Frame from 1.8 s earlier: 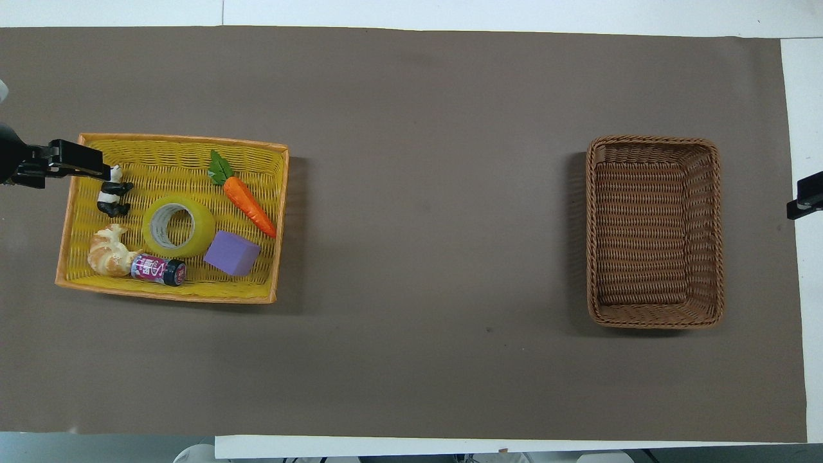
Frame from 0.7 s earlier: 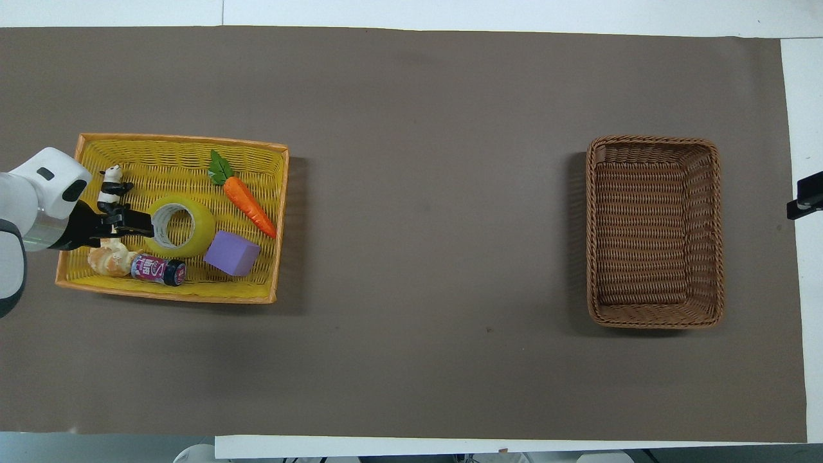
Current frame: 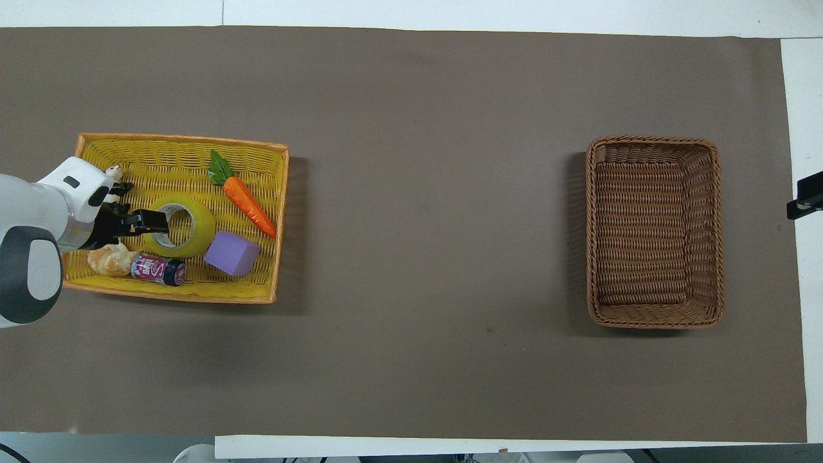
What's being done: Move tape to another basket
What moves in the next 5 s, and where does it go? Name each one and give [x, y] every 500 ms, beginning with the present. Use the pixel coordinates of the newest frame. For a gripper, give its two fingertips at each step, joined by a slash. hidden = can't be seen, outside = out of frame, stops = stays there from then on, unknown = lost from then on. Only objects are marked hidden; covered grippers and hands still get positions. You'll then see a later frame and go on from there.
yellow tape roll: [179, 226] [179, 226] [179, 226] [179, 226] [179, 226] [169, 209] [179, 174] [274, 158] [400, 148] [427, 148] [427, 148]
robot's left gripper: [161, 224]/[115, 235] [166, 221]/[121, 232] [166, 221]/[123, 231] [171, 225]/[131, 234] [171, 229]/[148, 235] [162, 223]/[152, 225] [133, 175]/[122, 179] [266, 180]/[256, 186] [383, 165]/[373, 174] [415, 166]/[404, 174] [411, 166]/[401, 175]

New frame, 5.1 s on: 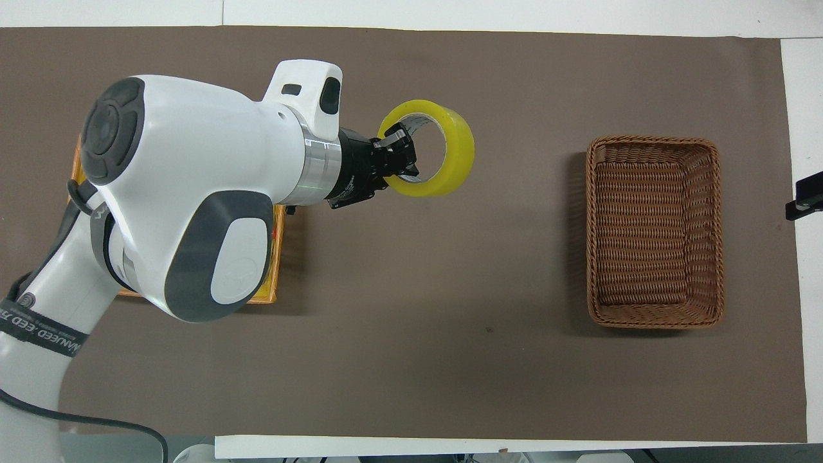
yellow tape roll: [426, 148] [425, 157] [424, 162] [424, 163] [424, 163] [426, 166] [424, 170] [423, 173] [428, 169] [462, 168] [574, 181]
robot's left gripper: [411, 167]/[400, 176] [410, 174]/[399, 183] [409, 180]/[398, 188] [408, 181]/[397, 189] [408, 181]/[397, 190] [409, 183]/[398, 191] [409, 188]/[397, 196] [407, 192]/[395, 200] [410, 187]/[391, 201] [363, 159]/[314, 201] [169, 142]/[119, 185]
robot's right gripper: outside/[791, 213] [769, 222]/[714, 215] [676, 217]/[647, 199] [603, 183]/[591, 154] [499, 180]/[473, 152] [474, 188]/[441, 164] [464, 187]/[435, 168] [455, 185]/[434, 172] [457, 184]/[436, 170] [492, 182]/[472, 169] [607, 194]/[592, 180]

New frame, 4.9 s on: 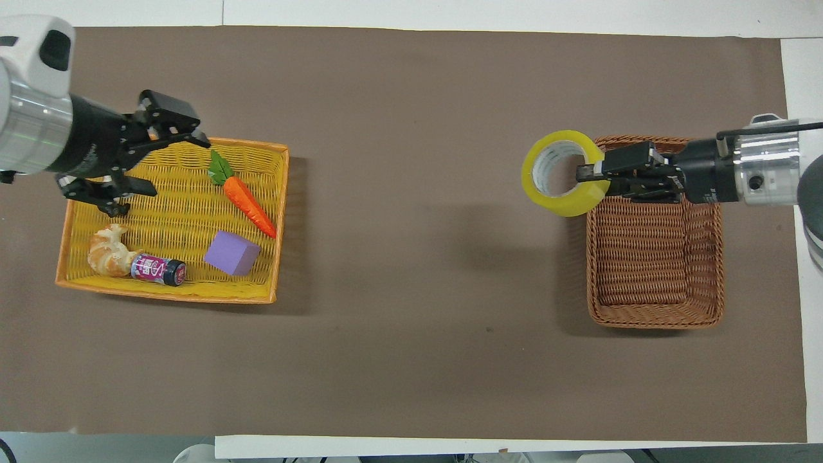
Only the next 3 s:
yellow tape roll: [564, 174] [614, 210] [635, 237] [640, 244] stops
robot's left gripper: [210, 141]/[163, 186] [63, 147]/[6, 182] [46, 156]/outside [34, 157]/outside [33, 158]/outside [27, 166]/outside [19, 174]/outside
robot's right gripper: [588, 188]/[572, 174] [662, 223]/[653, 213] [658, 247]/[649, 244] [671, 254]/[658, 252] [747, 217]/[714, 223] [813, 229]/[755, 222] outside/[775, 221]

